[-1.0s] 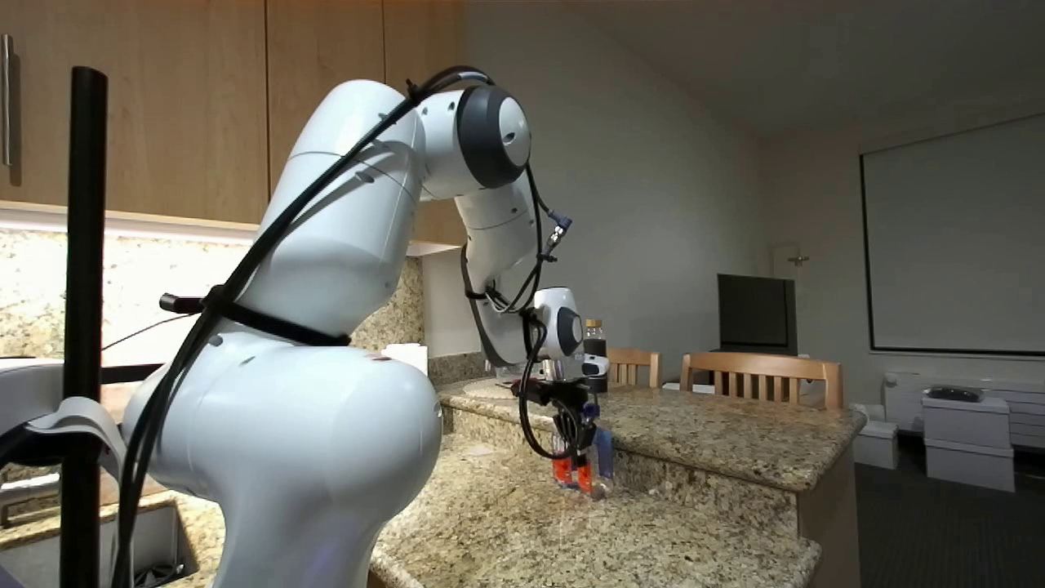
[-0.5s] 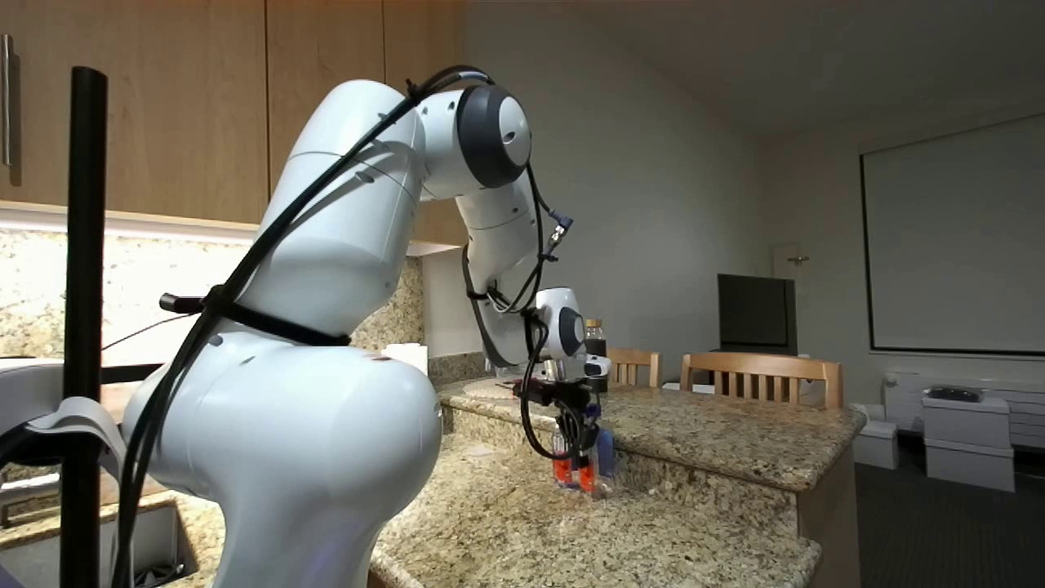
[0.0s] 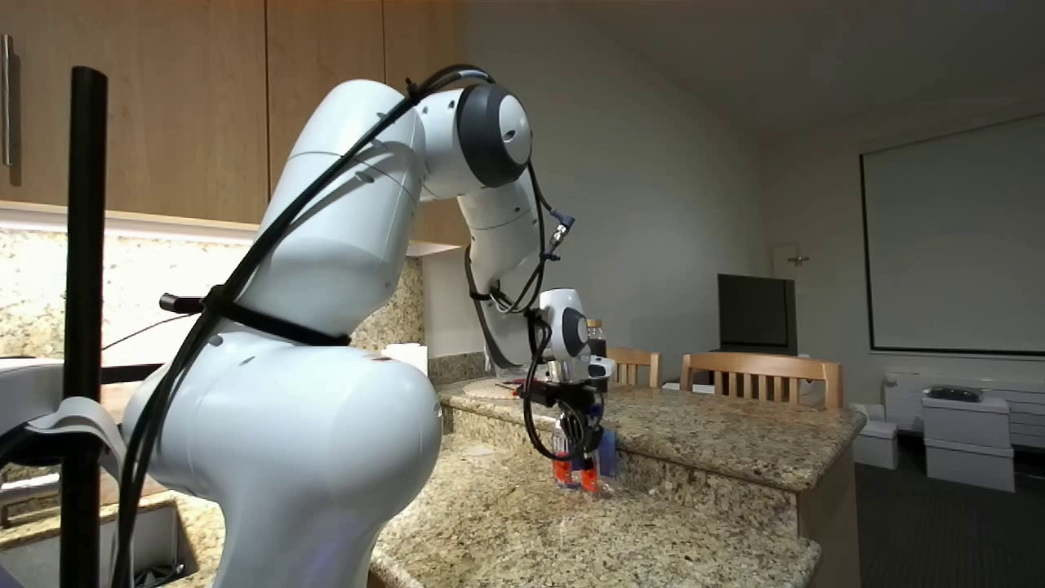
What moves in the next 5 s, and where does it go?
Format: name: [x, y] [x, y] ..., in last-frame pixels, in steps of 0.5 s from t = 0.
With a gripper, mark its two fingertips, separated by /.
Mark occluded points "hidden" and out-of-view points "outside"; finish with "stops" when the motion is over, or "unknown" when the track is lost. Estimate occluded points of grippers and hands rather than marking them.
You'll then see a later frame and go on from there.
gripper: [589, 469]/[586, 468] [594, 471]/[592, 470] [589, 463]/[587, 462] [549, 441]/[547, 440] [536, 443]/[533, 442] [549, 454]/[546, 453] [554, 456]/[552, 455] [554, 453]/[552, 452] [552, 423]/[550, 422] [517, 400]/[515, 400] [501, 378]/[498, 378]

